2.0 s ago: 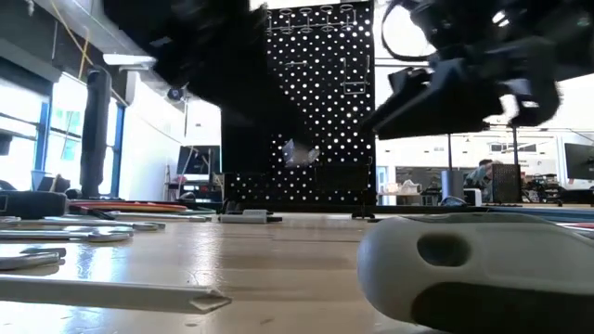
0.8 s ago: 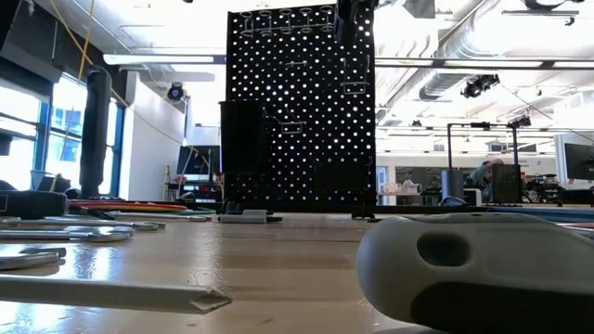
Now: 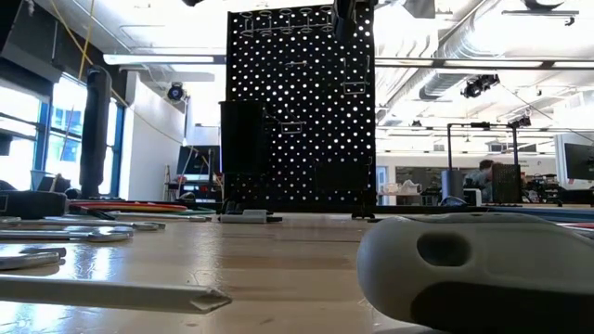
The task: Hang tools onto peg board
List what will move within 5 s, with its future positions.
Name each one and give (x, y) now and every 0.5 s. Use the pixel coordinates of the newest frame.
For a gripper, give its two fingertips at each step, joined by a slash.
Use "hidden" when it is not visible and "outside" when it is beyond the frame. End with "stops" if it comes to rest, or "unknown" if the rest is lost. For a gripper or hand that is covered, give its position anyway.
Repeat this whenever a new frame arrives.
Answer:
small silver-white piece: hidden hidden hidden (411, 44) (370, 76) (348, 117) (337, 140) (340, 159) hidden hidden hidden
robot's left gripper: outside outside outside (410, 42)/(430, 19) (298, 95)/(311, 97) (266, 157)/(275, 165) (287, 167)/(292, 175) (286, 174)/(290, 180) (285, 177)/(289, 180) (289, 173)/(294, 175) (303, 163)/(308, 164)
robot's right gripper: outside outside outside (420, 19)/(421, 17) (365, 82)/(368, 81) (348, 127)/(350, 127) (335, 150)/(337, 150) (337, 156)/(341, 155) (332, 146)/(340, 143) (371, 128)/(378, 124) (414, 178)/(420, 174)

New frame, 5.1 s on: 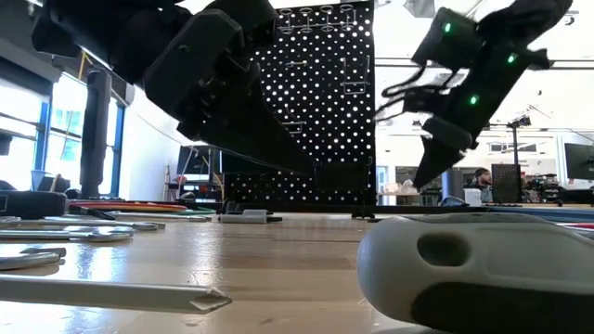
slim black hand tool: (407, 220) (407, 220) (404, 220) (393, 220) (392, 220) (388, 220) (378, 221) (368, 222) (362, 223) stops
robot's left gripper: (305, 162)/(311, 162) (307, 162)/(313, 162) (311, 163)/(317, 163) (314, 164)/(321, 165) (324, 166)/(332, 167) (339, 160)/(347, 160) (344, 159)/(351, 158) (339, 171)/(345, 171) (337, 196)/(344, 198) (338, 208)/(345, 209) (339, 207)/(346, 208)
robot's right gripper: (414, 187)/(419, 184) (437, 215)/(438, 212) (444, 222)/(443, 222) (430, 213)/(430, 213) (426, 210)/(424, 208) (447, 223)/(445, 220) (429, 231)/(429, 231) (410, 217)/(410, 217) (407, 214)/(405, 214) (413, 222)/(407, 221) (411, 219)/(405, 219)

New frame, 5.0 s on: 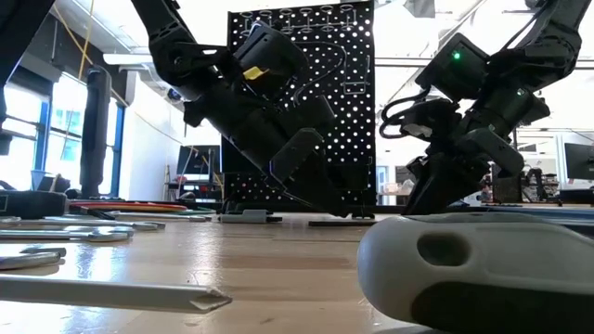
slim black hand tool: (362, 223) (362, 223) (361, 223) (359, 222) (357, 221) (356, 223) (356, 223) (356, 223) (358, 220) (362, 215) (364, 211)
robot's left gripper: (339, 207)/(346, 208) (340, 206)/(347, 208) (357, 218)/(365, 221) (359, 223)/(369, 227) (359, 226)/(363, 228) (356, 230)/(356, 230) (356, 231)/(357, 231) (357, 232)/(359, 234) (353, 232)/(357, 235) (353, 233)/(354, 233) (353, 228)/(354, 229)
robot's right gripper: (411, 219)/(405, 219) (404, 213)/(397, 212) (405, 240)/(401, 238) (398, 226)/(397, 226) (385, 209)/(385, 209) (393, 214)/(393, 214) (394, 220)/(389, 217) (393, 240)/(392, 240) (391, 222)/(391, 222) (383, 215)/(383, 215) (395, 215)/(393, 213)

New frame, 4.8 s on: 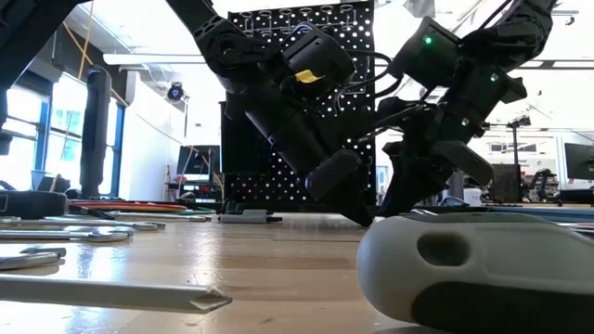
slim black hand tool: (364, 212) (364, 210) (368, 167) (364, 101) (355, 43) (350, 37) (352, 48) (352, 51) (352, 52) (354, 50) (357, 49)
robot's left gripper: (353, 232)/(354, 232) (352, 217)/(352, 218) (364, 171)/(365, 172) (352, 103)/(353, 103) (347, 45)/(347, 45) (336, 65)/(336, 65) (345, 66)/(346, 66) (341, 83)/(341, 83) (352, 86)/(353, 86) (355, 84)/(355, 84) (351, 80)/(352, 80)
robot's right gripper: (384, 215)/(384, 215) (413, 180)/(409, 179) (434, 102)/(434, 107) (452, 72)/(451, 80) (465, 59)/(462, 68) (472, 55)/(467, 63) (472, 63)/(466, 69) (478, 69)/(470, 73) (481, 75)/(473, 78) stops

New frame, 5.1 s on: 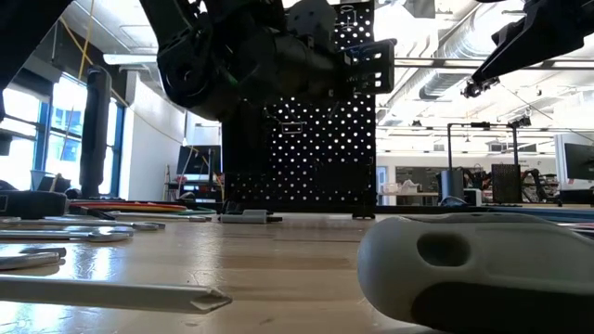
slim black hand tool: (357, 48) (359, 48) (361, 48) (361, 48) (362, 48) (362, 47) (361, 49) (362, 44) (365, 36) (371, 37) (375, 41)
robot's left gripper: (351, 80)/(351, 80) (351, 81)/(351, 81) (363, 81)/(364, 81) (357, 78)/(358, 78) (364, 76)/(365, 76) (366, 74)/(367, 73) (362, 77)/(363, 77) (362, 70)/(363, 70) (369, 59)/(370, 58) (384, 51)/(385, 50) (399, 41)/(400, 41)
robot's right gripper: (483, 75)/(474, 78) (483, 75)/(474, 78) (486, 76)/(476, 80) (488, 78)/(478, 81) (488, 78)/(478, 82) (490, 78)/(479, 82) (490, 78)/(480, 82) (478, 59)/(468, 65) (436, 25)/(429, 37) (420, 8)/(412, 22) (407, 4)/(400, 17)

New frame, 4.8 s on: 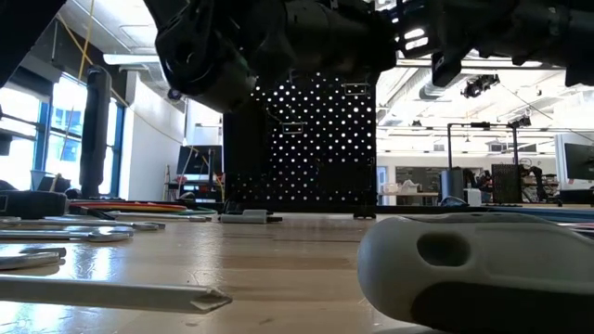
slim black hand tool: (375, 42) (376, 39) (378, 38) (387, 45) (388, 47) (384, 45) (386, 48) (397, 50) (414, 51) (430, 51) (440, 57)
robot's left gripper: (395, 46)/(396, 45) (401, 39)/(402, 39) (396, 31)/(397, 30) (401, 29)/(402, 29) (409, 27)/(410, 27) (399, 22)/(400, 21) (400, 25)/(401, 25) (395, 26)/(415, 23) (422, 29)/(444, 23) (459, 40)/(474, 28) (455, 46)/(464, 39)
robot's right gripper: outside/(404, 11) (403, 9)/(398, 21) (400, 14)/(396, 25) (389, 11)/(387, 22) (386, 15)/(384, 25) (386, 21)/(384, 31) (386, 23)/(385, 24) (387, 25)/(386, 26) (404, 14)/(404, 14) (431, 4)/(431, 4) (439, 12)/(439, 12)

